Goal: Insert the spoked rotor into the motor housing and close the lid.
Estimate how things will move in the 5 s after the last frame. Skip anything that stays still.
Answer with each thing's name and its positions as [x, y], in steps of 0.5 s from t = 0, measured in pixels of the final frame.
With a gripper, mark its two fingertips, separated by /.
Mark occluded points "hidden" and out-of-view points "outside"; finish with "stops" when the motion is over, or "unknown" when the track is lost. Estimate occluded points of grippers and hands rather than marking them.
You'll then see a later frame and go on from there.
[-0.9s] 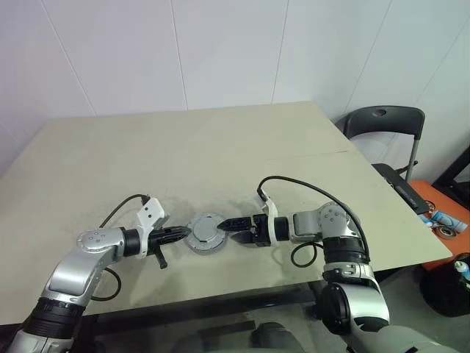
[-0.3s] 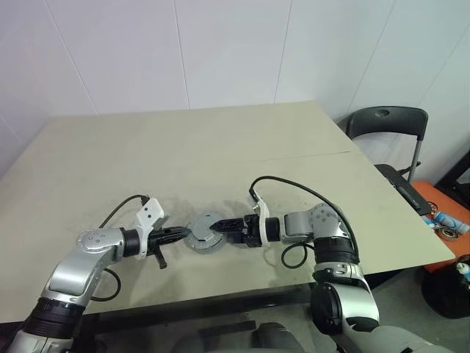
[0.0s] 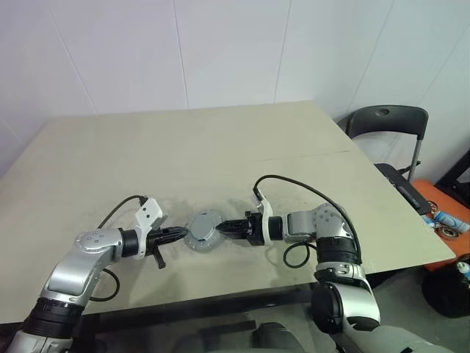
round silver motor housing with lid: [205, 231] [203, 228] [203, 207] [197, 197] [189, 201] [186, 204] [187, 207] [167, 199] [127, 188] [116, 201] [118, 208]
left gripper: [189, 230]/[187, 232] [164, 204]/[162, 207] [170, 214]/[167, 219] [175, 213]/[172, 220] [180, 203]/[177, 214] [181, 199]/[177, 210] [181, 200]/[176, 212] [159, 191]/[156, 203] [119, 180]/[119, 192] [108, 192]/[109, 208] [123, 203]/[135, 215]
right gripper: [215, 227]/[219, 232] [214, 224]/[219, 229] [216, 204]/[220, 209] [212, 194]/[217, 201] [205, 196]/[212, 205] [202, 195]/[209, 206] [201, 189]/[209, 204] [205, 192]/[213, 203] [213, 211]/[221, 202] [214, 220]/[224, 196] [216, 217]/[225, 193]

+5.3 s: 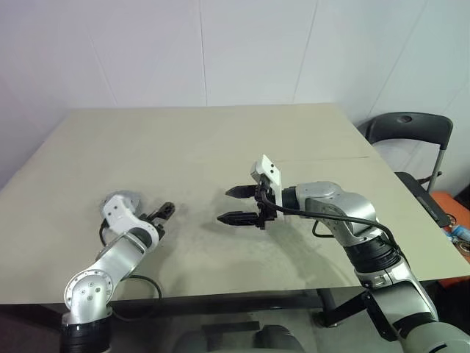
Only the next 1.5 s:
left gripper: [143, 209]/[173, 204] [164, 188]/[189, 204] [162, 194]/[183, 214] [156, 194]/[176, 213]
right gripper: [217, 218]/[225, 193] [240, 213]/[250, 189] [242, 210]/[254, 188] [245, 207]/[257, 185]

